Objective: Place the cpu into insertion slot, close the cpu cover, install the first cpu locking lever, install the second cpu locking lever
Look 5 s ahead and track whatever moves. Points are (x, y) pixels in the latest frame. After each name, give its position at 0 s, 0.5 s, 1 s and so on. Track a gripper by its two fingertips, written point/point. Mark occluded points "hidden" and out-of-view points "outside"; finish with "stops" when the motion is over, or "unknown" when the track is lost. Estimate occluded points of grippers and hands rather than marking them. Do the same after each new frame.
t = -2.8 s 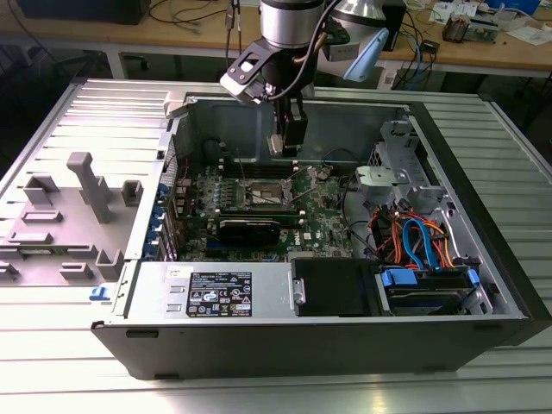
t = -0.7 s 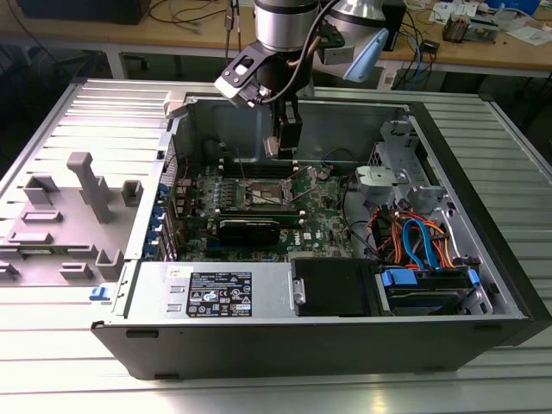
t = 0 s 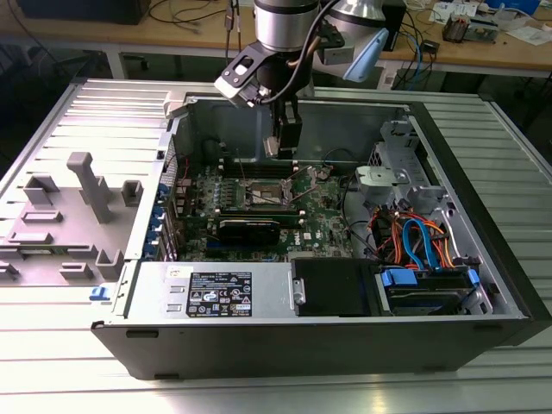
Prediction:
silver CPU chip: (277, 147) (277, 147) (277, 148) (278, 148) (278, 148) (277, 149) (275, 154) (274, 159) (272, 164) (270, 169) (269, 171)
gripper: (284, 157)/(279, 139) (283, 158)/(280, 140) (283, 158)/(281, 141) (283, 158)/(281, 141) (283, 158)/(281, 141) (283, 159)/(281, 141) (281, 164)/(279, 146) (278, 169)/(277, 152) (275, 174)/(274, 156) (273, 181)/(271, 163) (272, 183)/(271, 165)

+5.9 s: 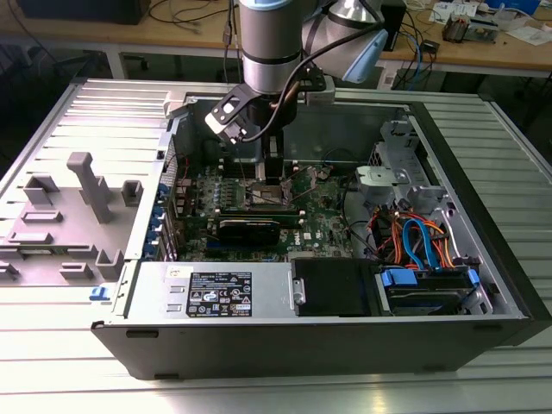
silver CPU chip: (269, 172) (269, 173) (268, 177) (267, 181) (267, 184) (266, 186) stops
gripper: (272, 183)/(271, 165) (272, 184)/(271, 166) (271, 188)/(270, 171) (271, 192)/(270, 175) (269, 194)/(268, 177) (268, 197)/(268, 179) stops

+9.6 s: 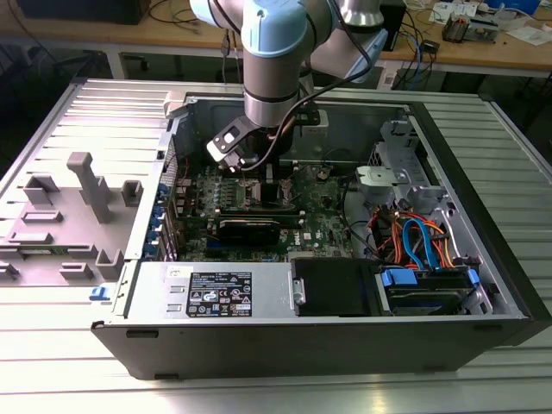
gripper: (267, 204)/(267, 186) (267, 205)/(266, 185) (267, 204)/(267, 183) (267, 203)/(267, 183) (267, 202)/(267, 182) (268, 198)/(267, 178) (267, 192)/(267, 179) (267, 187)/(267, 184) stops

